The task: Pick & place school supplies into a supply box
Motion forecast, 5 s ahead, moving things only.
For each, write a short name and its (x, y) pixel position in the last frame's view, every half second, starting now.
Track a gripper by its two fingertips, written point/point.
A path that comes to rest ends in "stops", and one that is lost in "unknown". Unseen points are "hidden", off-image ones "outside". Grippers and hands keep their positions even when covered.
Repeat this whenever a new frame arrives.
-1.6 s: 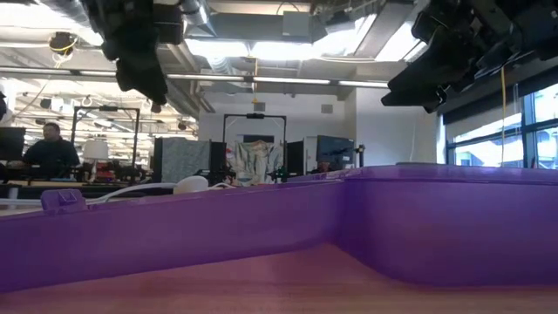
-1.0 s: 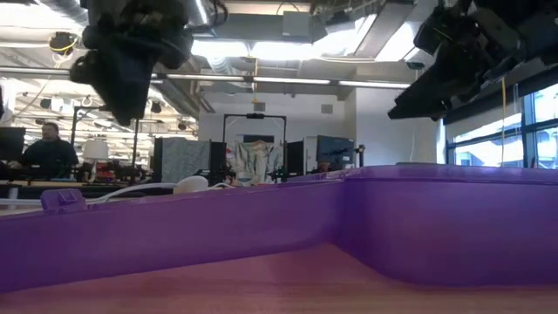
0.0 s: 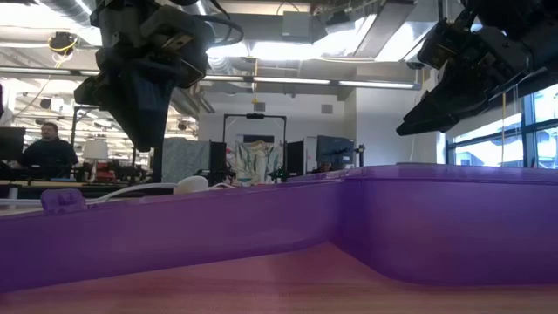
robot's left gripper: (149, 153)/(158, 149) (148, 155)/(173, 144) (111, 171)/(142, 167) (83, 207)/(118, 210) (52, 223)/(94, 227) (60, 223)/(99, 227) (55, 224)/(92, 227) (63, 226)/(79, 227) (67, 226)/(76, 227) (77, 199)/(85, 199) (212, 120)/(216, 113)

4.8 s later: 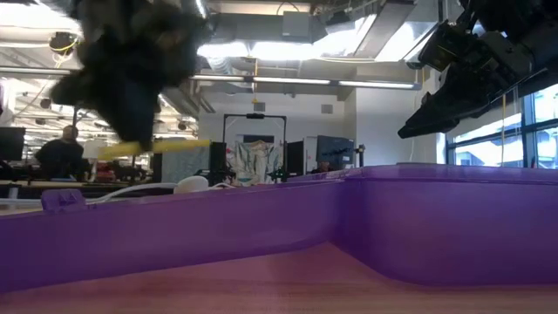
yellow marker: (153, 147) (212, 108) (270, 69) (329, 66) (381, 116) (398, 154) (401, 154) hidden hidden hidden hidden
robot's left gripper: (149, 152)/(155, 149) (263, 84)/(264, 77) (290, 81)/(288, 78) (319, 69)/(316, 69) (358, 149)/(351, 155) (362, 171)/(354, 178) (357, 179)/(348, 186) (358, 170)/(346, 182) (362, 126)/(340, 141) (312, 23)/(305, 16) (249, 26)/(241, 13)
robot's right gripper: (408, 122)/(401, 132) (407, 121)/(401, 132) (404, 116)/(398, 127) (402, 97)/(398, 117) (424, 121)/(422, 142) (424, 121)/(424, 143) (424, 121)/(424, 143) (424, 121)/(424, 143) (424, 121)/(424, 143) (429, 127)/(428, 148) (429, 127)/(427, 148)

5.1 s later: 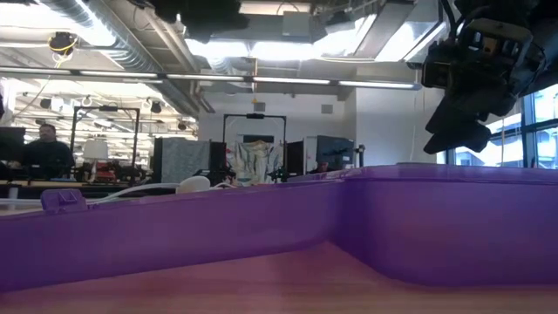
robot's left gripper: (250, 19)/(241, 4) outside outside outside outside outside (161, 11)/outside stops
robot's right gripper: (429, 127)/(427, 147) (429, 127)/(428, 148) (427, 127)/(424, 146) (394, 112)/(397, 128) (433, 140)/(449, 144) (456, 173)/(472, 172) (422, 164)/(425, 165) (446, 199)/(436, 198) (451, 221)/(442, 219) (449, 220)/(445, 219) (440, 177)/(440, 179)

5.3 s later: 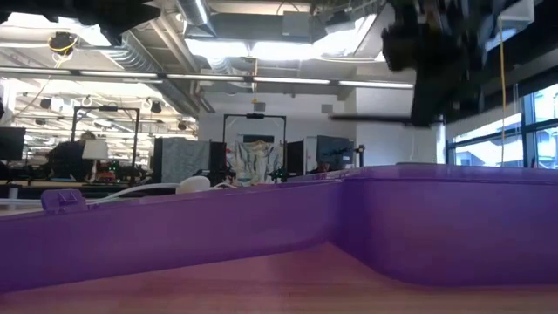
black pen: (386, 120) (379, 137) hidden hidden hidden hidden hidden hidden hidden hidden hidden
robot's left gripper: (161, 12)/outside (160, 17)/(155, 5) (160, 28)/(153, 18) (165, 42)/(159, 33) (175, 56)/(166, 50) (215, 88)/(205, 87) (242, 149)/(231, 152) (235, 191)/(220, 193) (229, 206)/(216, 208) (223, 198)/(217, 199) (261, 129)/(255, 130)
robot's right gripper: (416, 111)/(419, 116) (413, 130)/(420, 137) (447, 190)/(455, 193) (456, 194)/(465, 196) (428, 134)/(442, 143) (433, 109)/(441, 118) (444, 148)/(451, 158) (446, 164)/(454, 173) stops

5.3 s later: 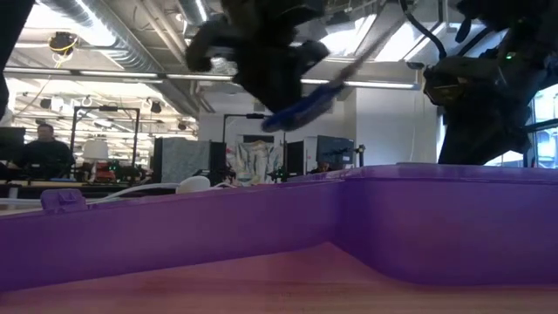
blue-handled scissors: (321, 93) (395, 167) hidden hidden hidden hidden hidden hidden hidden hidden hidden
robot's left gripper: (305, 124)/(297, 125) (354, 186)/(346, 190) (333, 209)/(319, 215) (341, 148)/(323, 152) (304, 58)/(297, 51) (259, 44)/(253, 38) (241, 29)/(235, 23) stops
robot's right gripper: (441, 167)/(450, 175) (452, 171)/(461, 180) (458, 173)/(466, 182) (460, 153)/(469, 160) (513, 150)/(528, 148) (500, 152)/(516, 149) (510, 178)/(528, 174) (500, 181)/(517, 176) (497, 185)/(513, 182) (493, 201)/(507, 197) (490, 207)/(504, 203)

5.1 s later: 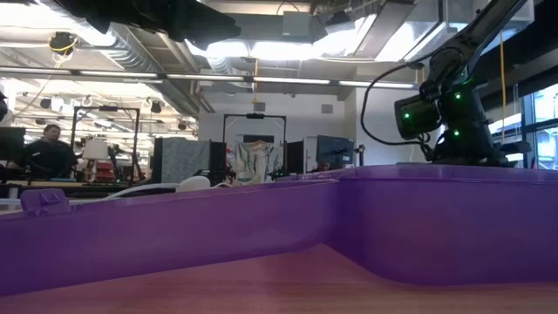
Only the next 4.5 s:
black pen: hidden hidden hidden hidden hidden (412, 155) (385, 140) hidden hidden hidden
robot's left gripper: (241, 31)/(235, 25) (240, 32)/(235, 26) (239, 36)/(234, 31) (238, 40)/(232, 34) (238, 40)/(232, 34) (234, 61)/(230, 56) (227, 75)/(223, 71) (221, 83)/(217, 78) (217, 88)/(213, 84) (218, 87)/(214, 83)
robot's right gripper: (489, 207)/(503, 203) (494, 215)/(508, 211) (488, 212)/(492, 211) (478, 215)/(482, 214) (457, 209)/(461, 209) (412, 170)/(416, 171) (351, 111)/(355, 116) (367, 182)/(372, 185) (379, 187)/(387, 191) (398, 129)/(402, 135)

